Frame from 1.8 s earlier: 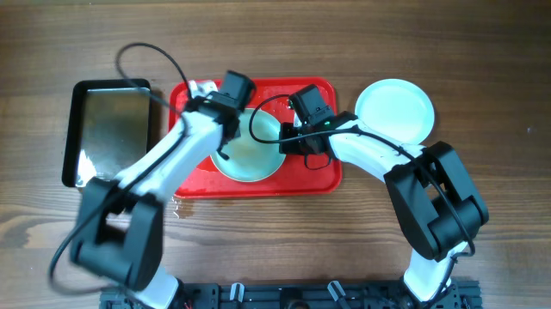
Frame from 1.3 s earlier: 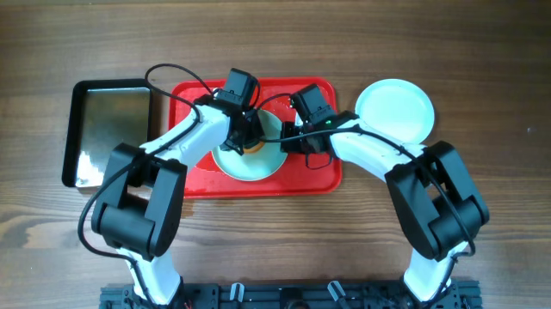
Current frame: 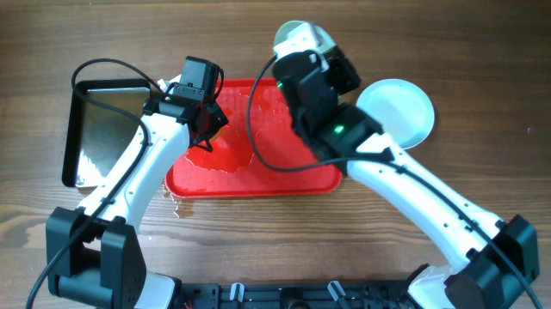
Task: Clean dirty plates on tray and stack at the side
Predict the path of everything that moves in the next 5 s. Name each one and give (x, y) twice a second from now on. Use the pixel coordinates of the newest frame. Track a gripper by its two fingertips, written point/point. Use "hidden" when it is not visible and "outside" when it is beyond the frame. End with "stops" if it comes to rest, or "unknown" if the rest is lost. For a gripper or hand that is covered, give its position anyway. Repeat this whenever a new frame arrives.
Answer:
light blue plate: (306, 50) (334, 63) (386, 74) (399, 106) (394, 113) stops
green and orange sponge: (212, 130) (212, 130) (212, 130) (212, 130) (124, 123) (110, 125) (109, 129) (108, 131) (110, 132) (113, 132) (124, 127)
black water basin: (108, 133) (108, 133) (108, 133) (108, 133) (108, 133) (108, 133) (108, 133) (108, 133) (108, 133) (108, 133) (122, 129)
robot's left gripper: (204, 123)/(204, 123) (204, 123)/(204, 123) (204, 123)/(204, 123) (204, 123)/(204, 123) (112, 102)/(112, 102) (107, 112)/(110, 106) (111, 123)/(111, 123) (109, 130)/(109, 130) (108, 118)/(108, 118) (108, 141)/(108, 141) (142, 116)/(142, 116)
robot's right gripper: (336, 49)/(337, 49) (324, 52)/(324, 52) (442, 78)/(442, 78) (437, 105)/(451, 113) (327, 105)/(356, 115) (304, 110)/(335, 116) (305, 112)/(336, 119) stops

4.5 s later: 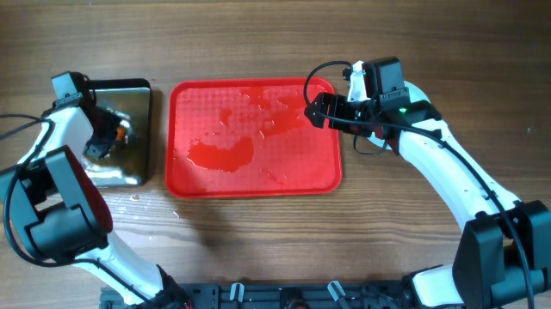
green and orange sponge: (113, 132) (124, 127) (132, 124) (130, 122) (129, 123) (128, 121) (128, 122) (130, 125) (131, 125) (128, 122) (124, 118)
black water basin: (108, 133) (122, 129) stops
robot's left gripper: (108, 141)/(108, 141) (142, 116)/(142, 116) (112, 111)/(112, 111) (114, 130)/(114, 129) (111, 121)/(111, 121) (112, 122)/(113, 122) (119, 117)/(119, 117) (112, 105)/(112, 105) (131, 125)/(131, 124) (98, 111)/(116, 77) (97, 119)/(118, 80)
robot's right gripper: (307, 112)/(340, 118) (307, 111)/(340, 118) (307, 111)/(340, 118) (307, 113)/(340, 120) (307, 113)/(340, 120) (307, 112)/(340, 119) (307, 112)/(340, 119) (307, 113)/(340, 120) (307, 113)/(340, 120) (307, 114)/(341, 121) (338, 117)/(378, 121)

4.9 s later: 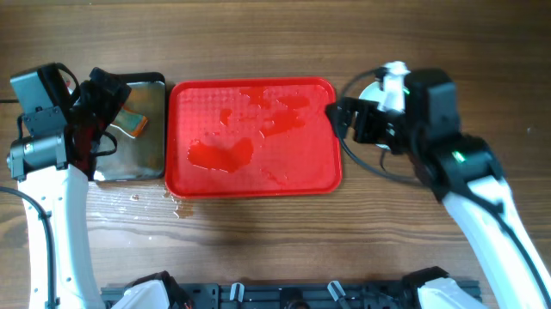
robot's left gripper: (97, 119)/(118, 80) (97, 119)/(118, 80) (97, 119)/(118, 80) (97, 119)/(118, 80) (97, 119)/(118, 80) (97, 119)/(118, 80) (97, 119)/(118, 80) (103, 132)/(124, 93) (145, 148)/(174, 123) (153, 166)/(183, 153) (152, 165)/(190, 161)
robot's right gripper: (329, 110)/(368, 114) (343, 140)/(384, 146) (356, 135)/(401, 132) (379, 149)/(420, 144) (393, 156)/(436, 151) (401, 155)/(446, 156) stops

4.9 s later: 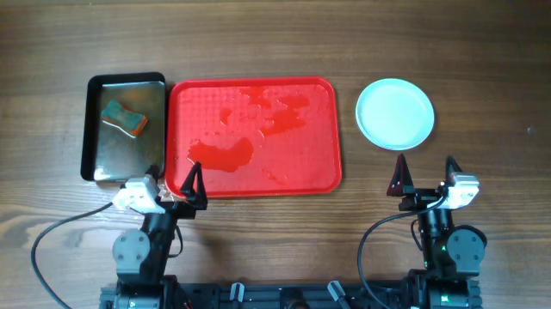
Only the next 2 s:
robot's left gripper: (154, 165)/(192, 161) (147, 165)/(188, 161) (146, 165)/(187, 161) (138, 166)/(179, 160) (138, 166)/(179, 160)

